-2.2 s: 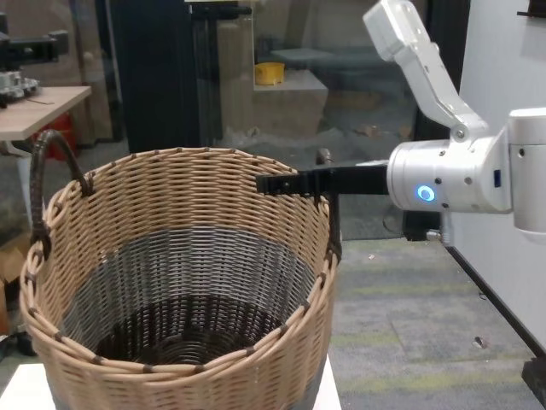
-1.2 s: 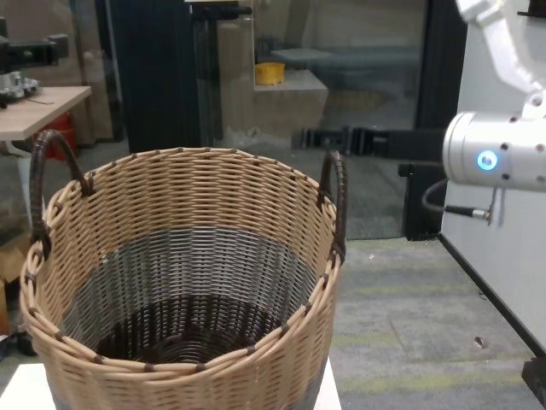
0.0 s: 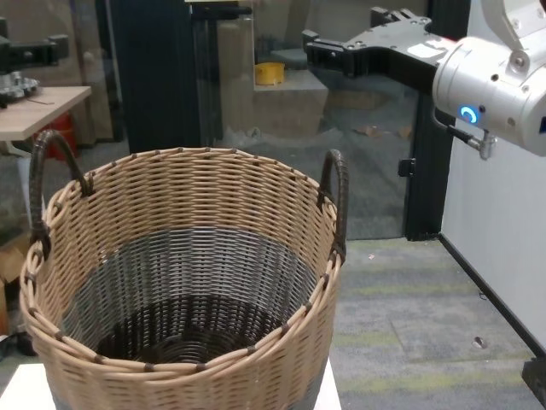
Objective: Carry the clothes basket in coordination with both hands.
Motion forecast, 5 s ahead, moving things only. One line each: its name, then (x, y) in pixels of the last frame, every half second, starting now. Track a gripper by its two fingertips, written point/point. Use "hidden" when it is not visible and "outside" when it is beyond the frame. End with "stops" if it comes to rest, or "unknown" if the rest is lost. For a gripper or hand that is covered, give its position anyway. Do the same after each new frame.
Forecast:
robot's left gripper: (13, 0)/(69, 15) outside outside stops

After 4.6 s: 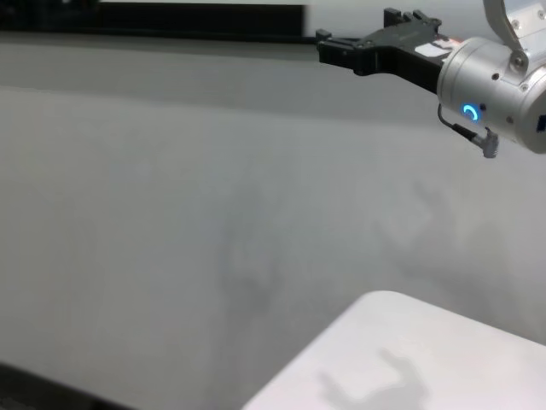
robot's right gripper: (316, 39)/(378, 21) (316, 39)/(378, 21) (316, 39)/(378, 21) (316, 39)/(378, 21) (316, 39)/(378, 21) (316, 39)/(378, 21) (316, 39)/(378, 21) (316, 39)/(378, 21) (316, 41)/(377, 23) (323, 63)/(384, 45) (332, 80)/(393, 62)

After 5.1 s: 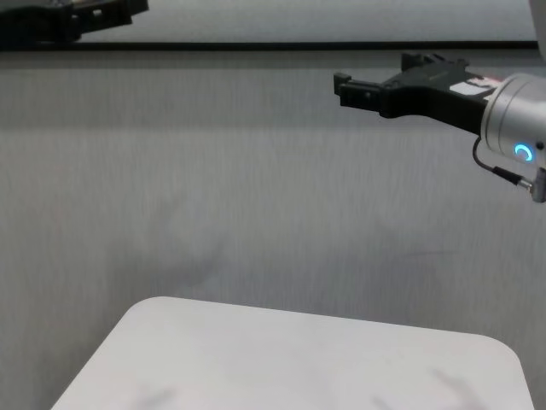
robot's left gripper: outside (100, 28)/(143, 25) (129, 59)/(165, 51) (137, 71)/(174, 67) (140, 68)/(178, 68) (140, 64)/(181, 71) (139, 62)/(181, 72) (141, 62)/(183, 71) (149, 55)/(189, 64) (154, 50)/(194, 60) (154, 50)/(194, 60)
robot's right gripper: (333, 80)/(394, 62) (337, 74)/(399, 55) (337, 69)/(398, 50) (332, 67)/(392, 51) (332, 76)/(392, 60) (331, 84)/(390, 69) (330, 87)/(390, 72) (331, 85)/(391, 71) (336, 85)/(396, 71) stops

